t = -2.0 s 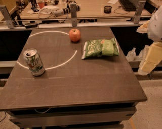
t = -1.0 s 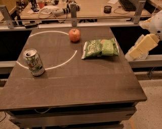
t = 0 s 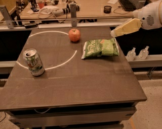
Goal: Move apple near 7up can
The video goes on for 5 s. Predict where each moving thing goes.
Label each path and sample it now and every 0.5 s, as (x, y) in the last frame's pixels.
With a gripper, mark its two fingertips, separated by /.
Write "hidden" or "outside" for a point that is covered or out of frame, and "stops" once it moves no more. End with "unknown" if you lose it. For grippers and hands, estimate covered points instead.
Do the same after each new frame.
robot gripper with yellow fingers: (112, 34)/(133, 13) (109, 33)/(130, 13) (98, 32)/(120, 13) (89, 31)/(109, 14) (84, 33)/(101, 17) (80, 36)/(93, 19) (75, 41)/(87, 23) (73, 43)/(85, 26) (72, 43)/(83, 26) (69, 41)/(80, 26) (68, 41)/(77, 27)

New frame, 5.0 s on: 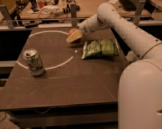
red apple: (75, 35) (75, 35) (76, 34) (76, 31) (78, 29) (74, 43) (72, 47) (67, 51) (62, 55) (57, 58) (53, 61)
robot gripper with yellow fingers: (68, 41)/(77, 27) (69, 40)/(74, 29) (71, 39)/(73, 30) (72, 36)/(74, 27) (73, 34)/(75, 25) (68, 49)/(71, 39) (66, 54)/(69, 43) (61, 58)/(65, 47) (56, 62)/(60, 51) (52, 65)/(55, 53) (48, 69)/(51, 57)

